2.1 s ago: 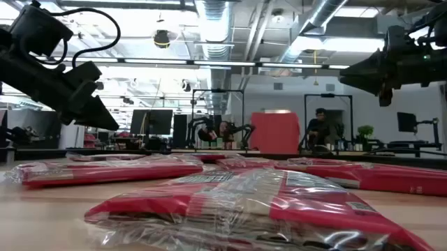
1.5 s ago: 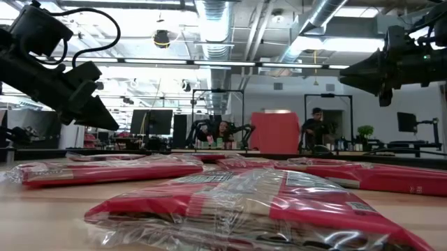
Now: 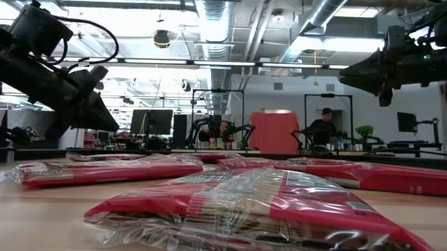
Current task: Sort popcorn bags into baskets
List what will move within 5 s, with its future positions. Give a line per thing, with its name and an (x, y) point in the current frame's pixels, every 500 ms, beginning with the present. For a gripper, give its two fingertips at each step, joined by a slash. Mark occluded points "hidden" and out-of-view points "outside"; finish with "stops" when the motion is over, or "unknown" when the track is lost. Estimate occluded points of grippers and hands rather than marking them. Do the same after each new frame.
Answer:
robot's left gripper: (119, 126)/(119, 126) (133, 97)/(136, 91) (147, 38)/(154, 14) (118, 52)/(133, 37) (137, 76)/(149, 63) (173, 122)/(185, 109) (188, 107)/(199, 90) (128, 89)/(145, 84) (59, 141)/(87, 134) (76, 159)/(103, 152) (108, 162)/(132, 151)
robot's right gripper: (340, 77)/(341, 84) (339, 75)/(340, 82) (339, 70)/(340, 81) (341, 57)/(340, 69) (292, 64)/(297, 73) (253, 111)/(261, 119) (241, 119)/(249, 127) (246, 106)/(253, 114) (223, 94)/(232, 106) (198, 108)/(207, 119) (197, 118)/(206, 127)

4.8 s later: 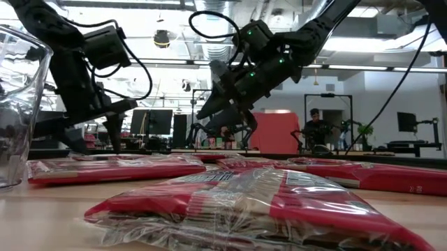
red wrapped popcorn bag: (108, 158) (119, 158) (120, 158) (121, 158) (126, 157) (134, 157) (135, 157) (133, 156) (130, 154) hidden hidden
red wrapped popcorn bag: (204, 158) (204, 158) (204, 158) (204, 158) (208, 159) (215, 159) stops
red wrapped popcorn bag: (248, 163) (248, 163) (248, 163) (248, 163) (244, 163) (237, 162) stops
robot's left gripper: (90, 165)/(116, 158) (111, 161)/(135, 150) (113, 160)/(137, 149) (114, 160)/(137, 148) (115, 160)/(138, 148) (121, 157)/(143, 144) (113, 166)/(136, 152) (116, 167)/(138, 152) (127, 160)/(142, 148) (152, 126)/(153, 125) (106, 14)/(105, 12)
robot's right gripper: (197, 117)/(206, 127) (198, 116)/(205, 123) (189, 104)/(190, 104) (171, 144)/(172, 145) (214, 164)/(214, 164) (179, 124)/(181, 125) (175, 150)/(176, 151) (168, 164)/(169, 164) (164, 162)/(165, 163) (187, 85)/(187, 86) (224, 31)/(224, 32)

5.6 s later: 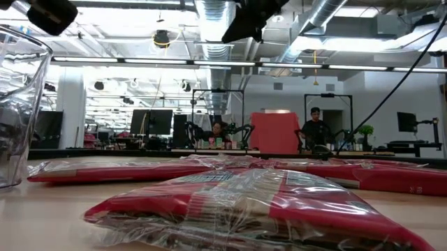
red wrapped popcorn bag: (215, 159) (215, 159) (215, 159) (215, 159) (215, 159) (215, 159) (215, 159) (219, 158) (222, 154) (229, 121) (170, 97)
robot's left gripper: outside outside outside (29, 49)/outside (167, 81)/(179, 69) (181, 137)/(196, 127) (188, 160)/(203, 150) (191, 160)/(206, 149) (201, 154)/(211, 146) (218, 128)/(219, 127) (149, 15)/(149, 15)
robot's right gripper: (222, 39)/(223, 41) (224, 40)/(224, 41) (225, 42)/(226, 43) (234, 46)/(236, 49) (252, 106)/(255, 108) (261, 130)/(264, 132) (257, 148)/(260, 149) (250, 163)/(254, 164) (243, 159)/(246, 161) (258, 102)/(260, 104) (277, 68)/(279, 71)

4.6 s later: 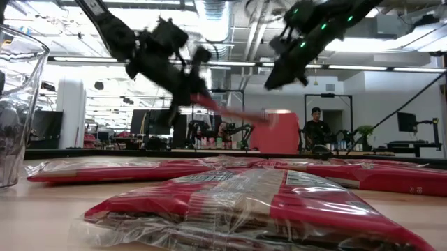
red wrapped popcorn bag: (230, 113) (155, 93) (79, 73) (3, 52) hidden hidden hidden hidden hidden hidden hidden
red wrapped popcorn bag: (119, 171) (119, 171) (119, 171) (119, 171) (119, 171) (119, 171) (119, 171) (119, 171) (119, 171) (119, 171) (128, 169)
robot's left gripper: (220, 105)/(220, 104) (116, 6)/(116, 5) outside outside outside outside outside outside (130, 24)/(131, 23) (123, 34)/(123, 34) (116, 33)/(116, 33)
robot's right gripper: (264, 88)/(266, 90) (277, 69)/(279, 71) (273, 68)/(275, 71) (274, 70)/(276, 72) (274, 70)/(277, 72) (274, 70)/(276, 72) (274, 70)/(276, 72) (269, 63)/(270, 66) (249, 81)/(249, 81) (166, 99)/(166, 99) (162, 158)/(162, 158)

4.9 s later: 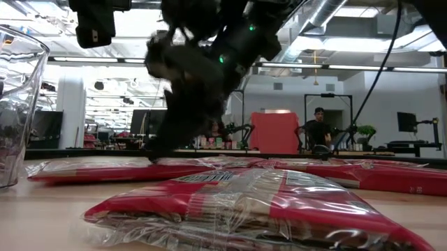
red wrapped popcorn bag: (119, 171) (165, 162) (166, 162) (166, 162) (167, 162) (172, 162) (176, 162) (164, 159) (160, 147) (183, 136) hidden
robot's left gripper: (116, 33)/(116, 33) (122, 43)/(122, 40) (114, 112)/(123, 101) (114, 144)/(127, 132) (121, 159)/(135, 146) (136, 164)/(149, 148) (141, 163)/(153, 146) (142, 162)/(154, 145) (146, 146)/(150, 138) (170, 57)/(170, 57) outside
robot's right gripper: (153, 155)/(153, 155) (177, 144)/(178, 145) (181, 96)/(182, 97) (187, 128)/(188, 128) (192, 142)/(193, 143) (187, 138)/(188, 139) (200, 151)/(201, 151) (185, 164)/(185, 164) (192, 123)/(192, 123) (250, 11)/(251, 12) outside

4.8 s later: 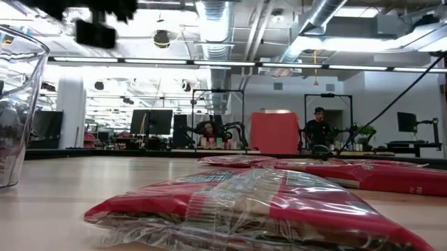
robot's left gripper: outside outside outside outside outside outside outside (129, 27)/(129, 26) (151, 44)/(152, 44) (162, 53)/(162, 53) (177, 118)/(190, 104)
robot's right gripper: outside outside outside outside outside outside (250, 52)/(250, 53) (228, 135)/(228, 135) (213, 159)/(213, 159) (198, 109)/(199, 109) (258, 75)/(260, 77)

